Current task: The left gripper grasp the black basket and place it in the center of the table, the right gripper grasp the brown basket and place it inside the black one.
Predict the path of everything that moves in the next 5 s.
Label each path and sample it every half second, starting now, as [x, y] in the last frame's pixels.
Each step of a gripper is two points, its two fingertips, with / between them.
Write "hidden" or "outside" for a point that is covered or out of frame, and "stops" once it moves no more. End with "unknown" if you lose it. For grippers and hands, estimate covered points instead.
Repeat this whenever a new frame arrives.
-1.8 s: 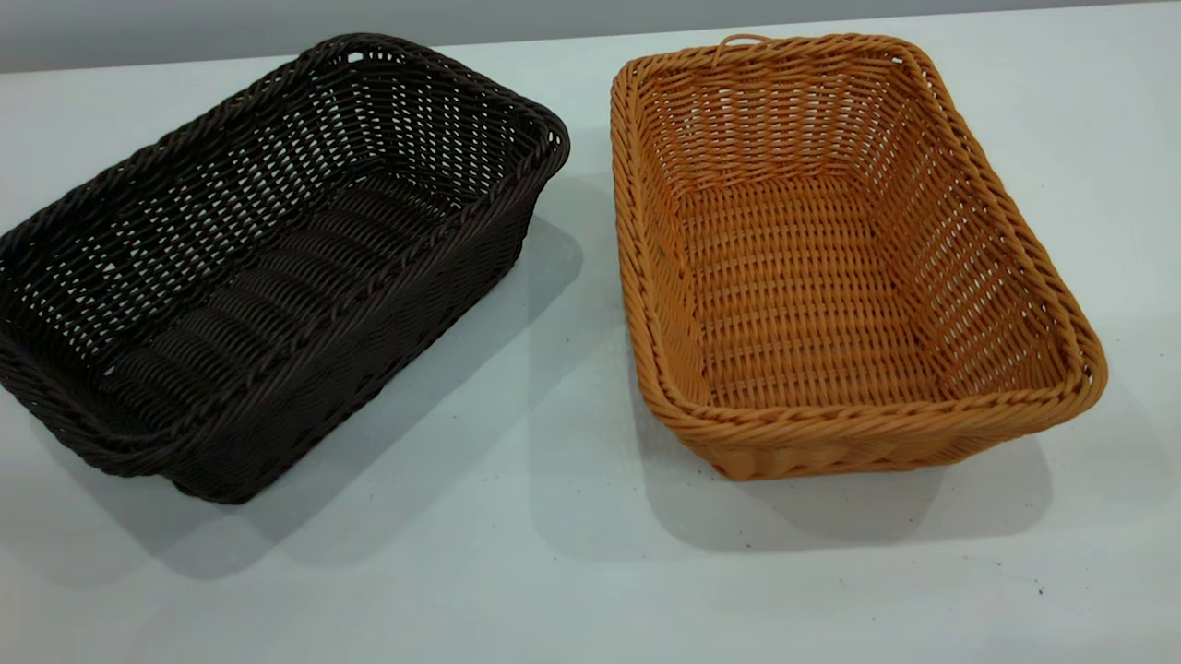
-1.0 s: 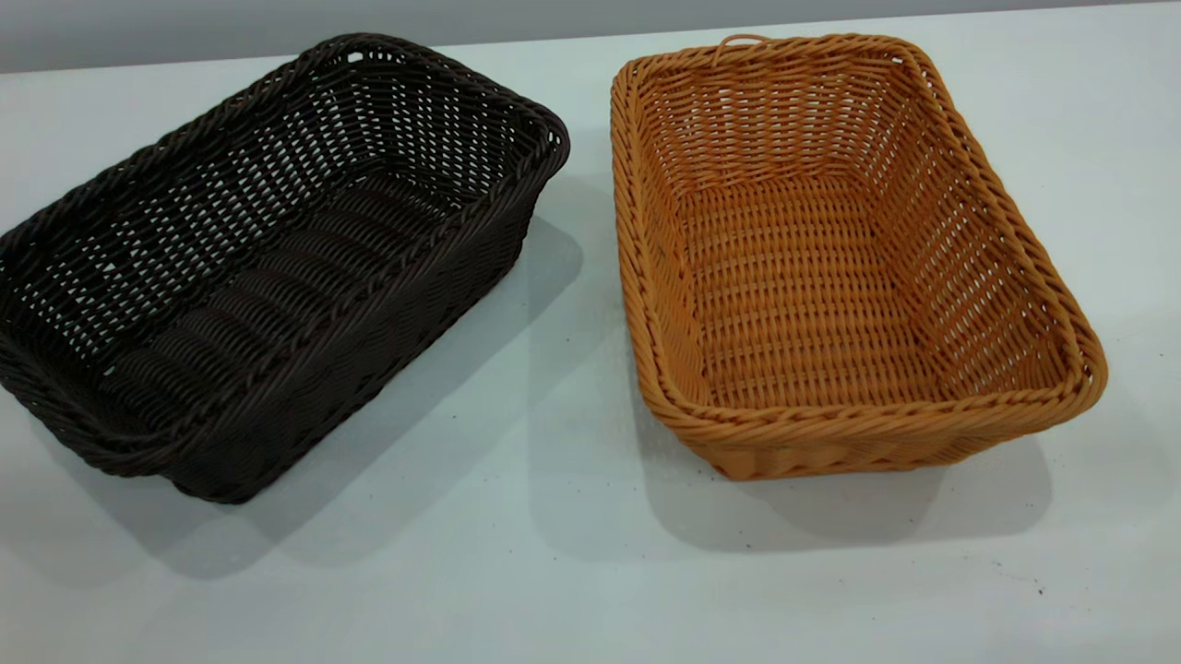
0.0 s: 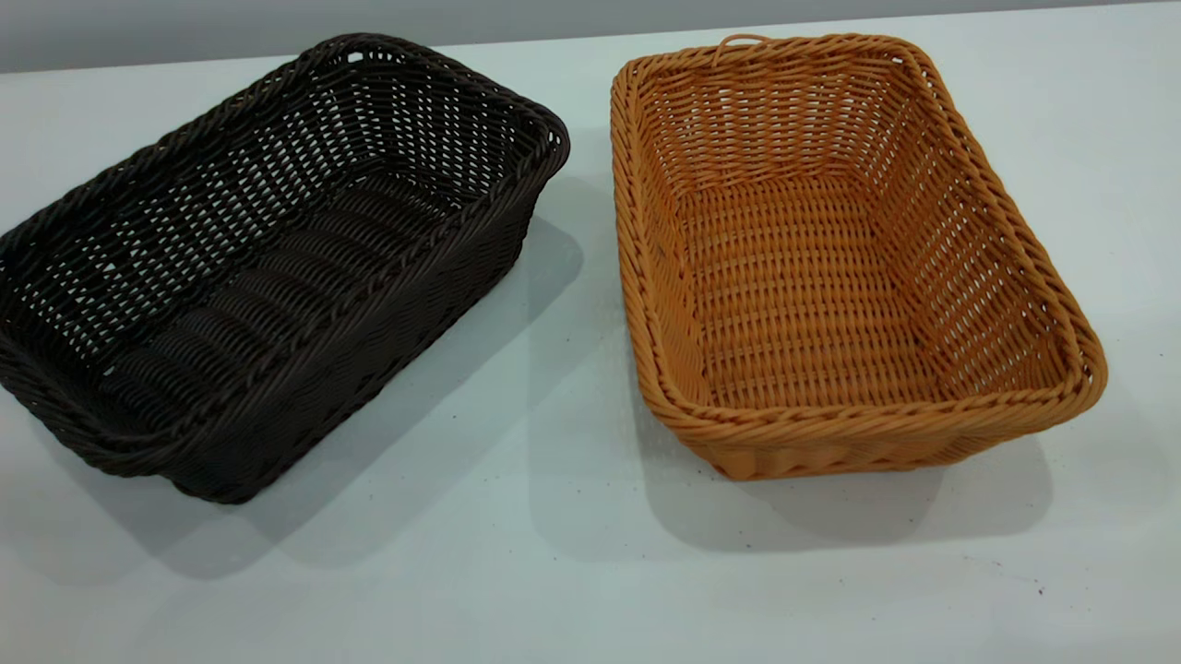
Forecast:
right gripper: outside outside outside outside [1139, 153]/[1179, 277] [993, 199]/[1033, 332] [801, 259]/[838, 405] [748, 320]/[792, 466] [747, 342]/[794, 479] [751, 350]/[798, 474] [768, 357]/[807, 462]

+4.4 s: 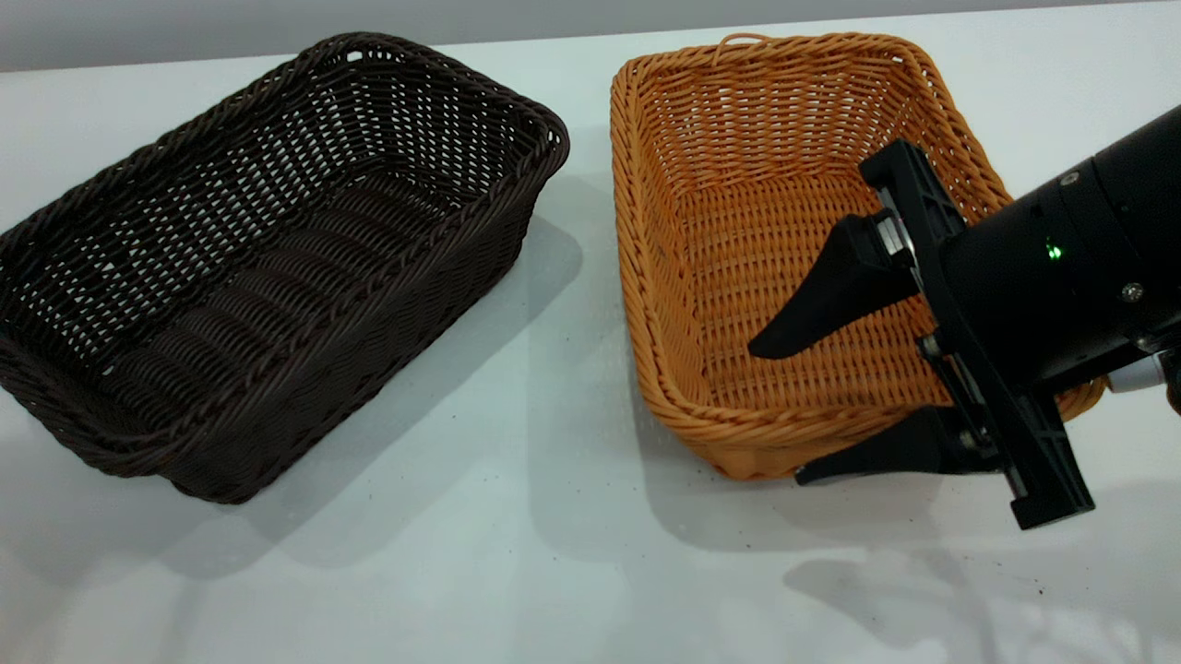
black wicker basket: [277, 264] [277, 264] [277, 264] [277, 264] [277, 264] [277, 264] [277, 264] [277, 264] [277, 264] [284, 265] [347, 278]
brown wicker basket: [845, 258] [842, 253] [839, 249] [836, 244] [892, 174] [951, 101] [1010, 28] hidden hidden hidden hidden
left gripper: outside outside outside outside outside outside outside outside outside [368, 373]/[336, 315] [394, 404]/[370, 357]
right gripper: [749, 349]/[797, 476] [766, 356]/[806, 464] [783, 364]/[814, 452] [800, 372]/[823, 439] outside outside outside outside outside outside outside

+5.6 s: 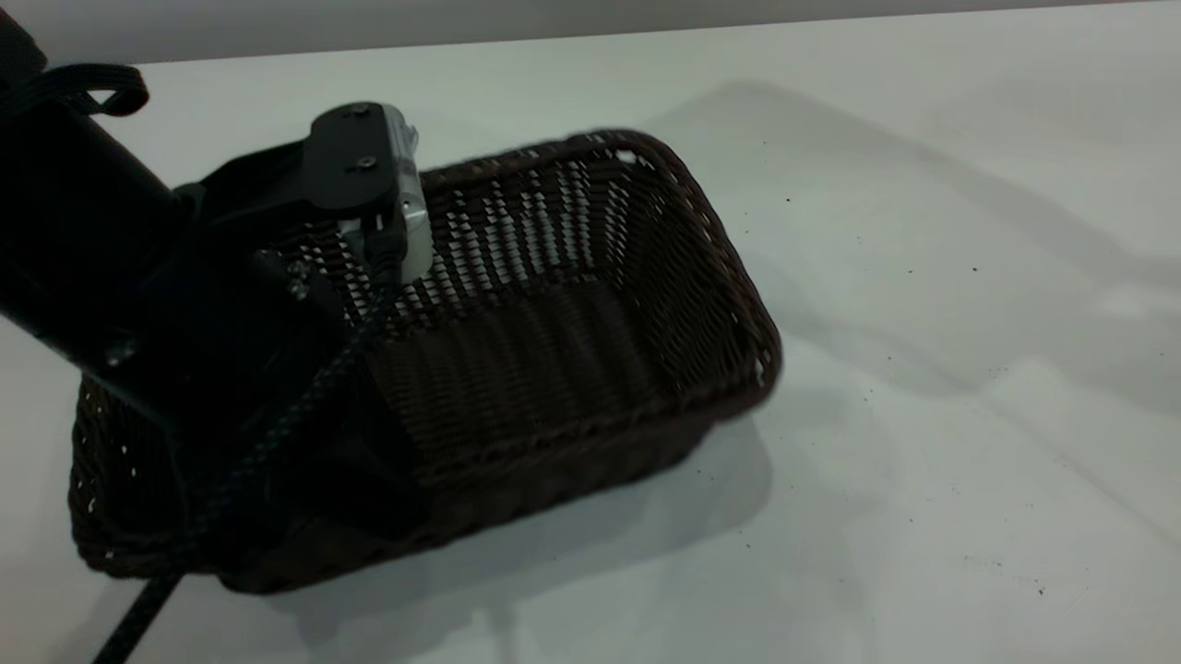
black wicker basket: [424, 361] [435, 348] [471, 332] [518, 352] [531, 354] [531, 355] [528, 358] [528, 358] [528, 358] [523, 360] [516, 363]
brown wicker basket: hidden hidden hidden hidden hidden hidden hidden [830, 18] [541, 49] [479, 122] [474, 202]
left gripper: [424, 520]/[415, 476] [435, 491]/[426, 448] [457, 450]/[454, 403] [476, 481]/[485, 433] [491, 485]/[498, 436] [519, 471]/[515, 400] [577, 366]/[549, 274] outside outside outside outside
right gripper: outside outside outside outside outside outside outside outside [862, 20]/[912, 26] [833, 79]/[885, 81] [799, 149]/[854, 147]

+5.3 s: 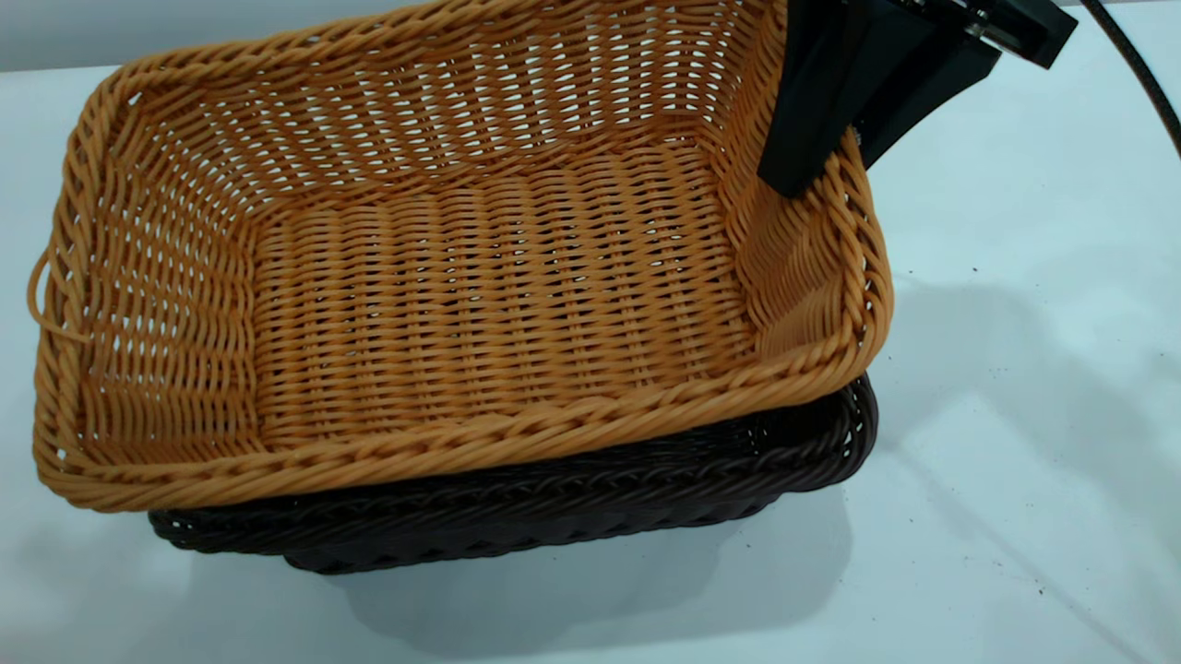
brown wicker basket: [471, 247] [475, 256] [479, 265] [476, 265] [473, 285] [474, 308] stops
right gripper: [781, 188]/[836, 184] [783, 208]/[839, 203] [785, 228]/[843, 222] [781, 230]/[842, 228] [766, 220]/[858, 239] outside outside outside outside outside outside

